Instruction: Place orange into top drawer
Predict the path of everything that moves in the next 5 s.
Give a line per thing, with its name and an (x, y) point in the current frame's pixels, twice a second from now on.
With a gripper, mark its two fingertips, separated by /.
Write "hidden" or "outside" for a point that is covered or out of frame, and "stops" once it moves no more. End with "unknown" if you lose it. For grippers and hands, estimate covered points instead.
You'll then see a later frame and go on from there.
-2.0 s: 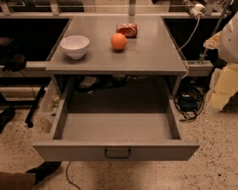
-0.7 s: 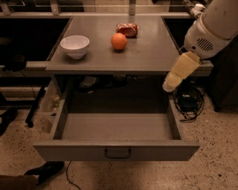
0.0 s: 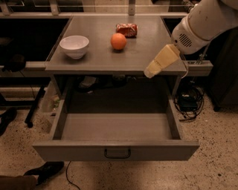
robot gripper with yellow fingers: (147, 75)/(149, 69) (145, 74)/(147, 67) (139, 69)/(141, 62) (130, 60)/(133, 54) (119, 54)/(121, 48) (110, 51)/(113, 45) (110, 51)/(113, 45) (109, 50)/(113, 43) (108, 48)/(112, 41) (107, 47)/(112, 39) (104, 47)/(109, 38)

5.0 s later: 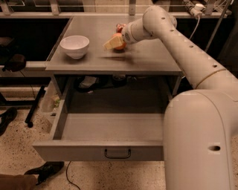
orange: (119, 41) (116, 41) (115, 41) (118, 40) (124, 37) (130, 38) (135, 44) (133, 55) (129, 63) (120, 71) (112, 89)
robot gripper with yellow fingers: (104, 47)/(109, 38) (105, 45)/(111, 37) (106, 45)/(112, 37) (108, 44)/(114, 36) (114, 40)/(120, 34) (119, 42)/(125, 35) (122, 47)/(128, 40) (121, 59)/(127, 52) (118, 69)/(123, 60) (110, 77)/(115, 68) (103, 97)/(107, 86)

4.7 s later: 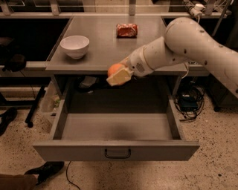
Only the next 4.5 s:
orange: (118, 74) (109, 96) (105, 111) (107, 115) (108, 116) (114, 116) (127, 116) stops
robot gripper with yellow fingers: (108, 82)/(112, 71) (101, 104)/(105, 93) (98, 119)/(101, 109) (99, 123)/(103, 113) (101, 125)/(104, 114) (101, 127)/(105, 115) (100, 133)/(106, 117) (103, 130)/(108, 116) (111, 123)/(115, 112) (117, 119)/(120, 109)

